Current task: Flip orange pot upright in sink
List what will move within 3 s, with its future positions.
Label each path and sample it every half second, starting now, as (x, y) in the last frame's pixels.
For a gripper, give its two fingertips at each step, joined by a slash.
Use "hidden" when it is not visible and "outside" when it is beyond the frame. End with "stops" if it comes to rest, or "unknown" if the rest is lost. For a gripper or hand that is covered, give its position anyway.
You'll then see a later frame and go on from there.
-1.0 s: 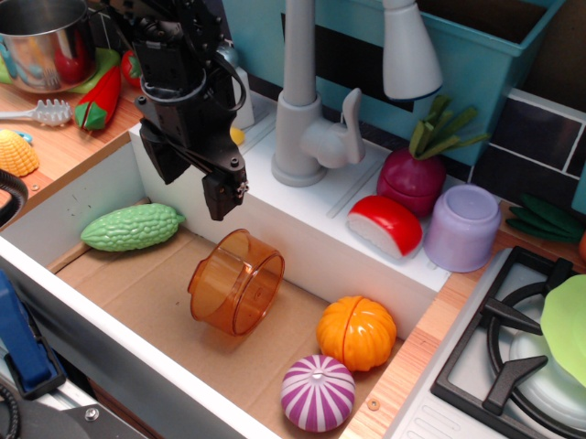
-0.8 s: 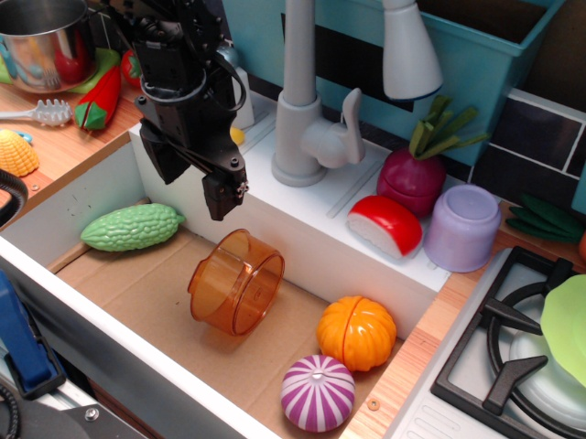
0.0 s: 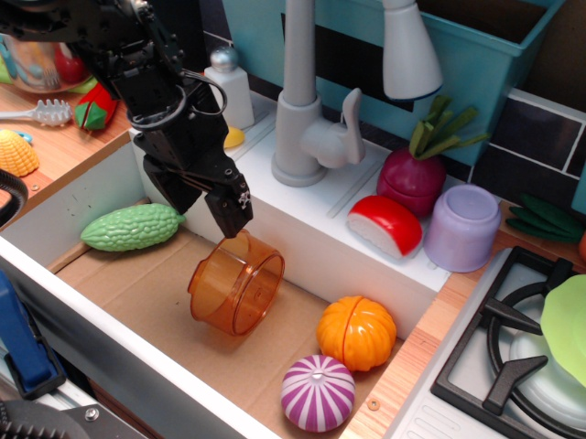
orange transparent pot: (236, 283) (237, 282) (238, 282) (250, 278) (272, 290) (222, 254) (197, 253)
black robot gripper: (181, 213)/(231, 236) (198, 231)/(249, 251) (215, 250)/(268, 264) (227, 247)/(267, 253) (269, 279)/(282, 283) (239, 245)/(250, 251) (220, 262)/(231, 272)

